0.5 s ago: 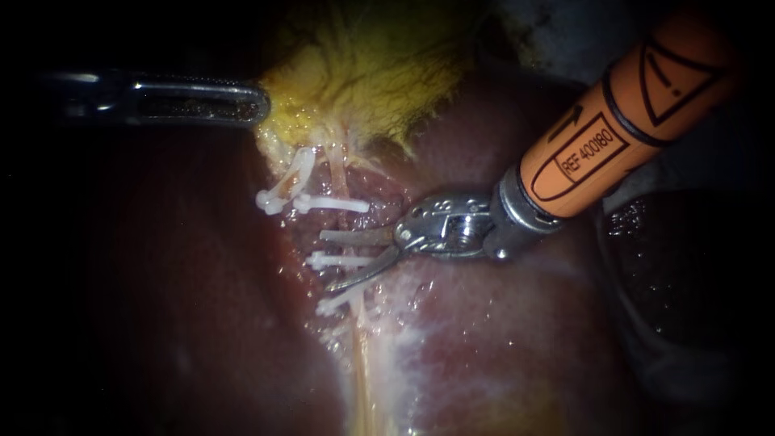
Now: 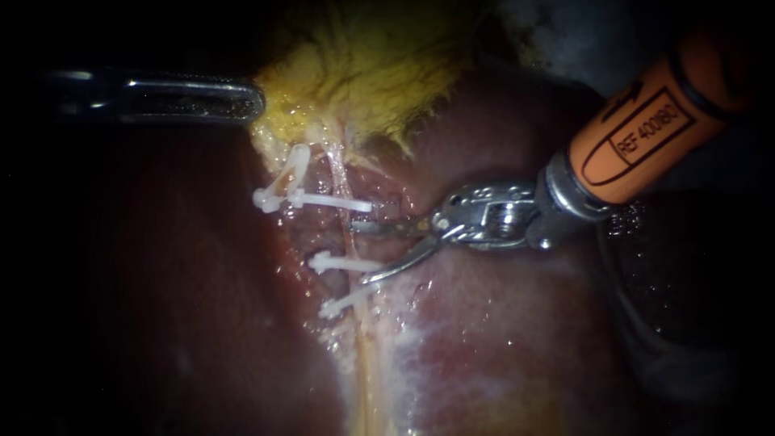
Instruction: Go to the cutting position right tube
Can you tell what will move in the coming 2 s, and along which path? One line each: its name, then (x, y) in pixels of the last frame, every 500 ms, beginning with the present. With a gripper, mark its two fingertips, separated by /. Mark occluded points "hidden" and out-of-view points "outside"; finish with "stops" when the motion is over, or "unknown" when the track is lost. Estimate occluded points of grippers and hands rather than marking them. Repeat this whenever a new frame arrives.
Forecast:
right gripper: (351, 226)/(360, 283) (352, 218)/(358, 271) (312, 225)/(325, 271) (282, 229)/(302, 272) (261, 233)/(287, 274)

